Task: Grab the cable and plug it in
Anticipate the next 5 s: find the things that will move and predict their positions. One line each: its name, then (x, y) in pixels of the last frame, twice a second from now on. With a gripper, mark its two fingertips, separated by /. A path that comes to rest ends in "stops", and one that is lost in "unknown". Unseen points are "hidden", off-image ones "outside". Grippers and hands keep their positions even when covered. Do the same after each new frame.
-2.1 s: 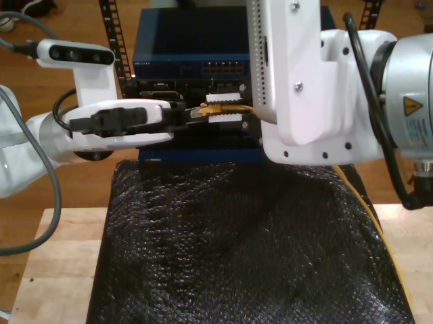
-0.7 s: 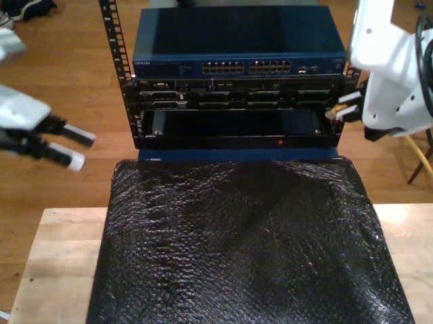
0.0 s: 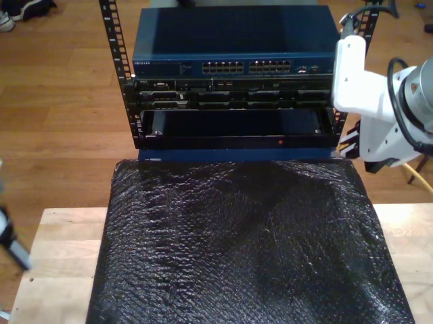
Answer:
yellow ethernet cable: (392, 157) (390, 168) (396, 178) (399, 183) (400, 185) (399, 179) (399, 188) (393, 192) (387, 195) (375, 213) (373, 200)
right gripper: (340, 142)/(341, 153) (339, 155)/(340, 166) (347, 164)/(347, 176) (356, 170)/(356, 181) (357, 172)/(357, 184) (356, 162)/(355, 174) (353, 163)/(352, 175) (345, 154)/(343, 165) (336, 145)/(335, 155) (313, 148)/(313, 158) (304, 124)/(303, 134)

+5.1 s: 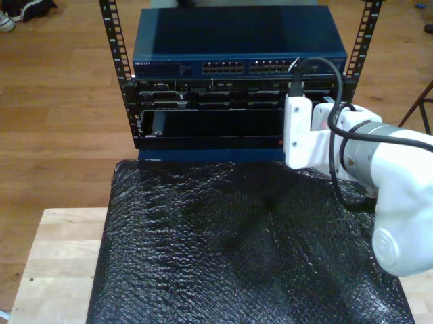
yellow ethernet cable: (372, 197) (371, 196) (372, 193) (368, 192) (366, 188) (367, 185) (368, 183) (367, 181) (365, 182) stops
right gripper: (302, 119)/(301, 129) (291, 113)/(291, 122) (305, 90)/(302, 99) (296, 87)/(293, 96) (292, 82)/(289, 91) (296, 75)/(293, 84) (299, 72)/(296, 80) (300, 66)/(297, 74) (297, 69)/(294, 76) (295, 70)/(292, 77) (291, 69)/(289, 76)

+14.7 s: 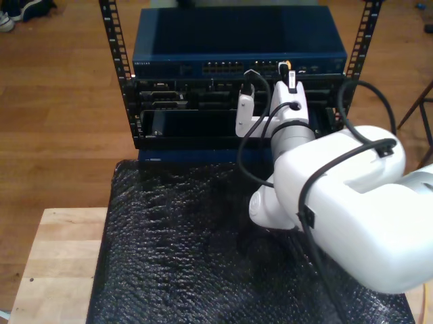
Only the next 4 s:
right gripper: (282, 63)/(284, 77) (298, 72)/(299, 86) (351, 106)/(353, 122) outside outside outside outside outside outside

